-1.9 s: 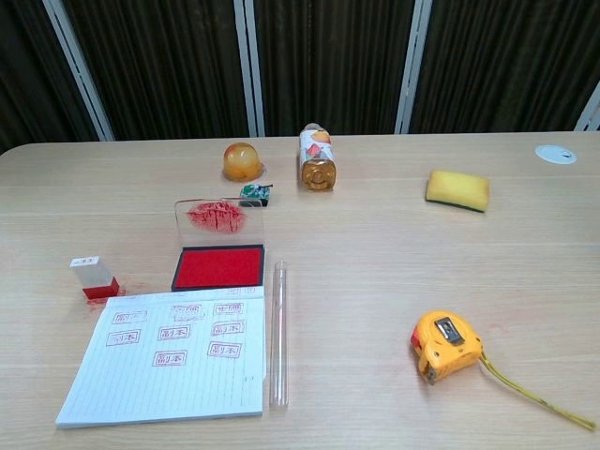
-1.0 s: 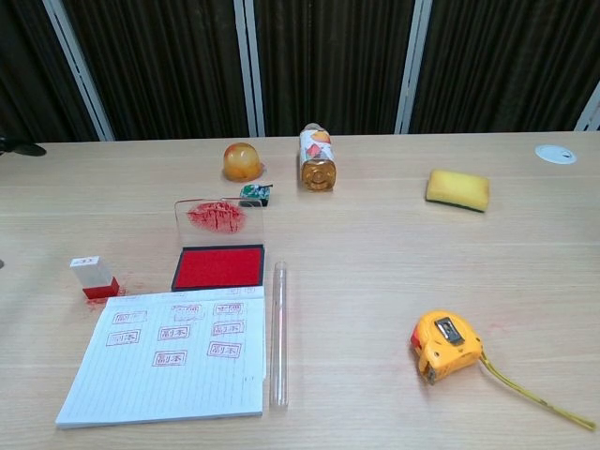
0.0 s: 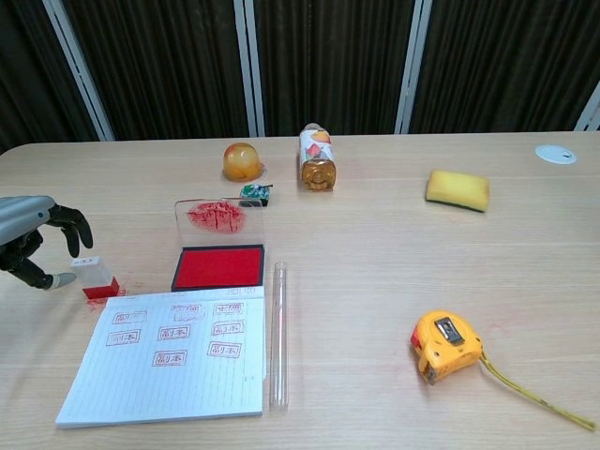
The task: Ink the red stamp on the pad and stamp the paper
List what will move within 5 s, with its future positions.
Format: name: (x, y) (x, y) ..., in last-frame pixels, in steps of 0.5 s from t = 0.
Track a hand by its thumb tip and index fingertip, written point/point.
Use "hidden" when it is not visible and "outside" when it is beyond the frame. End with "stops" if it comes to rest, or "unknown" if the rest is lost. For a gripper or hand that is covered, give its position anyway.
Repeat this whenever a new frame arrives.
white stamp with red base: (95, 278) (95, 278) (95, 278) (95, 278) (95, 275) (122, 250) (185, 227) (198, 246) (202, 259) stops
robot hand: (74, 277)/(75, 255) (84, 276)/(79, 258) (87, 273)/(77, 260) (90, 272)/(79, 262) (93, 269)/(81, 259) (119, 241)/(107, 233) (183, 217)/(172, 208) (200, 237)/(188, 228) (206, 249)/(194, 241) (208, 258)/(196, 246) (206, 259)/(194, 246)

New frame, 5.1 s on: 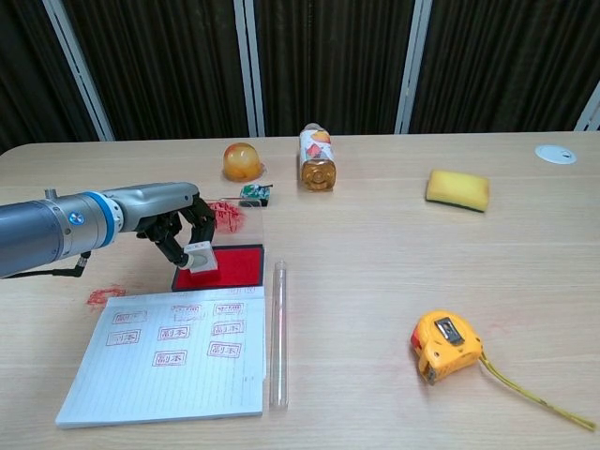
white stamp with red base: (202, 262) (201, 262) (198, 255) (189, 245) (116, 295) (91, 333) (93, 337) (101, 343) (104, 350) stops
robot hand: (205, 260)/(194, 247) (204, 261)/(194, 247) (201, 254)/(191, 238) (190, 244)/(182, 226) (115, 295)/(108, 276) (90, 335)/(86, 314) (93, 339)/(87, 319) (100, 345)/(94, 324) (105, 353)/(99, 332) (108, 355)/(100, 334) (110, 357)/(102, 335)

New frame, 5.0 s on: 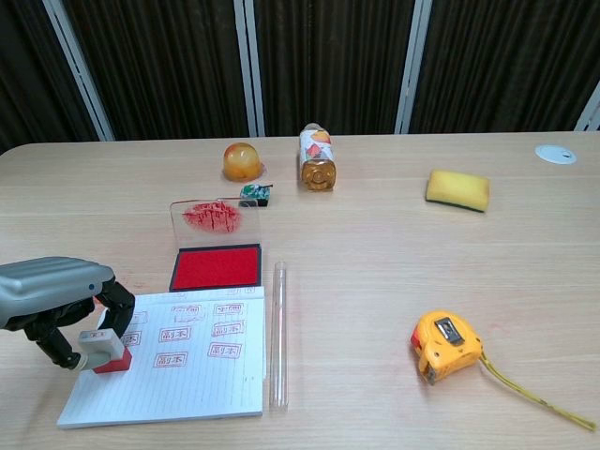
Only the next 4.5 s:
white stamp with red base: (105, 351) (101, 325) (94, 277) (61, 263) (65, 268) (64, 278) (65, 285) stops
robot hand: (110, 357)/(102, 335) (105, 330)/(99, 308) (97, 280)/(92, 258) (66, 264)/(58, 244) (70, 269)/(63, 248) (69, 278)/(63, 258) (67, 287)/(62, 266) (60, 286)/(57, 265) (51, 278)/(51, 259) outside

